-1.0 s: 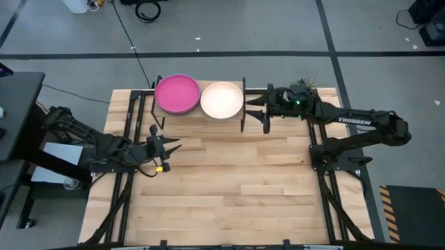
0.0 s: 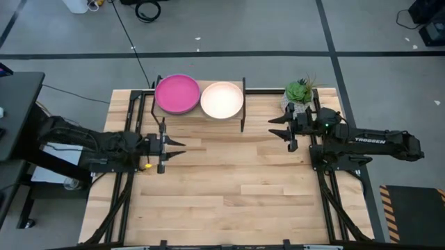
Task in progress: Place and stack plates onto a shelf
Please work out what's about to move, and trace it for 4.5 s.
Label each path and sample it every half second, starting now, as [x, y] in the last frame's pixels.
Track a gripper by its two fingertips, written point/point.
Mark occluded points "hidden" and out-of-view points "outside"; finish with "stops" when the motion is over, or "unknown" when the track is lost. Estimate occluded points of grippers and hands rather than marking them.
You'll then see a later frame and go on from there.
robot's left gripper: [186, 146]/[186, 152] [179, 139]/[179, 145] [175, 136]/[176, 141] [176, 137]/[177, 142] [176, 142]/[176, 146] [172, 144]/[172, 145] stops
robot's right gripper: [268, 129]/[268, 121] [275, 131]/[274, 123] [275, 131]/[275, 124] [276, 121]/[279, 115] stops

